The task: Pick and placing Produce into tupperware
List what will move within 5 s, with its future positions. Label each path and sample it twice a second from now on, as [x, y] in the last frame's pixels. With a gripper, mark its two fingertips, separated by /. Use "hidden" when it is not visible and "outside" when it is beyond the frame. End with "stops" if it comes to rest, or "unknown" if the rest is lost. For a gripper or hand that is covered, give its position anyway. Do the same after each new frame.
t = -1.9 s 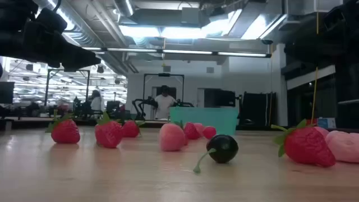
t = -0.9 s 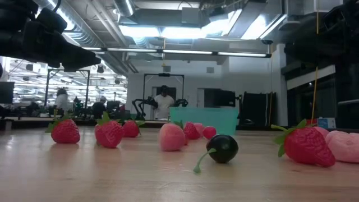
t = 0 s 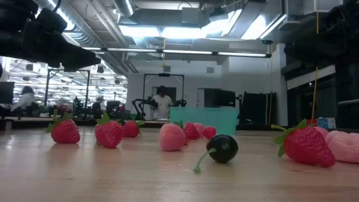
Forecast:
robot's left gripper: [100, 62]/[95, 58] [100, 62]/[95, 58] [100, 62]/[95, 58] [100, 61]/[95, 58] [101, 60]/[95, 55] [101, 60]/[95, 55] [99, 49]/[90, 40] [111, 38]/[106, 33] [128, 37]/[128, 37] [125, 46]/[124, 46] [129, 54]/[129, 54]
robot's right gripper: [295, 43]/[285, 50] [295, 43]/[285, 50] [295, 41]/[285, 50] [295, 42]/[285, 51] [295, 42]/[285, 51] [297, 40]/[287, 52] [300, 35]/[289, 45] [298, 21]/[292, 25] [284, 20]/[281, 22] [276, 34]/[275, 35] [274, 36]/[273, 37]

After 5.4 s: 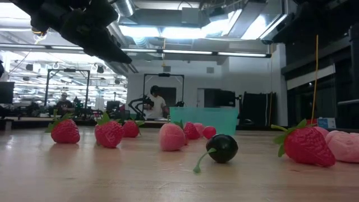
robot's left gripper: [130, 62]/[130, 62] [124, 66]/[124, 66] [124, 70]/[124, 69] [125, 81]/[124, 81] stops
robot's right gripper: [274, 41]/[273, 41] [282, 57]/[281, 57] [293, 74]/[292, 75] [301, 94]/[300, 95] [325, 87]/[311, 94] [338, 119]/[318, 119] [329, 138]/[311, 134] [328, 141]/[310, 137] [336, 151]/[317, 145] [335, 153]/[316, 147] [330, 152]/[315, 147]

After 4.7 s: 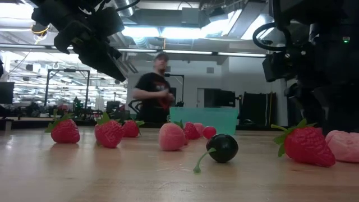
pink toy peach: [317, 138] [317, 138] [313, 121] [308, 105] [290, 68] [279, 43] [279, 37] [279, 30] [275, 35] [269, 46] [263, 50]
robot's right gripper: [331, 152]/[314, 147] [328, 151]/[320, 148] [329, 150]/[322, 148] [308, 112]/[304, 113] [287, 66]/[284, 69] [273, 48]/[271, 51] [268, 49]/[265, 52] [271, 27]/[267, 32] [273, 27]/[269, 31] [261, 44]/[261, 46] [254, 48]/[254, 50]

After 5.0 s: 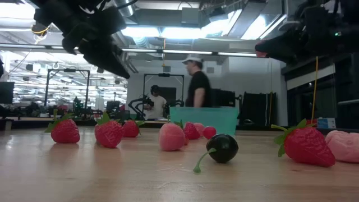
pink toy peach: [263, 50] [243, 55] [226, 68] [211, 84] [206, 100] hidden hidden hidden hidden hidden hidden
robot's left gripper: [129, 78]/[129, 78] [137, 75]/[137, 75] [130, 64]/[130, 64] [124, 68]/[124, 68] [124, 69]/[124, 68] [123, 69]/[123, 69] [122, 72]/[122, 72] [122, 74]/[121, 74] [122, 73]/[121, 72] [122, 70]/[122, 70] [118, 46]/[117, 45]
robot's right gripper: [254, 48]/[254, 50] [236, 57]/[237, 58] [220, 69]/[221, 70] [204, 86]/[205, 87] [200, 104]/[201, 104] [204, 117]/[204, 117] [204, 119]/[204, 120] [203, 119]/[204, 120] [201, 105]/[202, 106] [213, 73]/[213, 77] [233, 62]/[231, 67]

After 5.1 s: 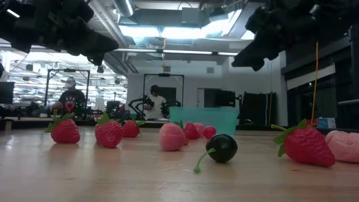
red toy strawberry: [130, 128] [130, 128] [130, 128] [130, 128] [130, 128] [130, 128] [130, 128] [130, 128] [131, 128] [131, 128] [130, 114]
robot's left gripper: [118, 46]/[116, 45] [121, 54]/[119, 52] [123, 64]/[119, 60] [124, 80]/[120, 78] [127, 99]/[123, 98] [130, 114]/[127, 113] [129, 115]/[127, 114] [128, 128]/[126, 129] [133, 137]/[131, 138] [133, 136]/[131, 138] [135, 125]/[133, 126]
robot's right gripper: [235, 58]/[232, 64] [242, 50]/[237, 57] [242, 50]/[237, 57] [244, 55]/[238, 62] [244, 55]/[238, 62] [244, 57]/[239, 63] [246, 60]/[240, 66] [246, 61]/[241, 68] [247, 62]/[241, 68] [249, 66]/[243, 72] [250, 67]/[244, 73]

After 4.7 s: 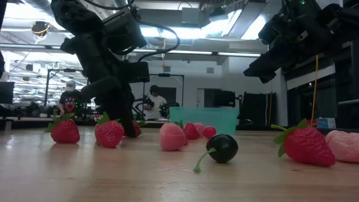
red toy strawberry: [131, 128] [128, 105] [117, 72] [108, 51] [99, 39] [105, 50] [115, 58] [138, 65] [161, 75] [172, 86] [183, 96]
robot's left gripper: [134, 136]/[131, 138] [133, 110]/[130, 109] [122, 77]/[119, 75] [115, 53]/[109, 47] [109, 42]/[102, 36] [116, 55]/[115, 50] [122, 57]/[123, 54] [143, 68]/[146, 67] [173, 78]/[177, 78] [184, 91]/[187, 90] [189, 94]/[191, 93]

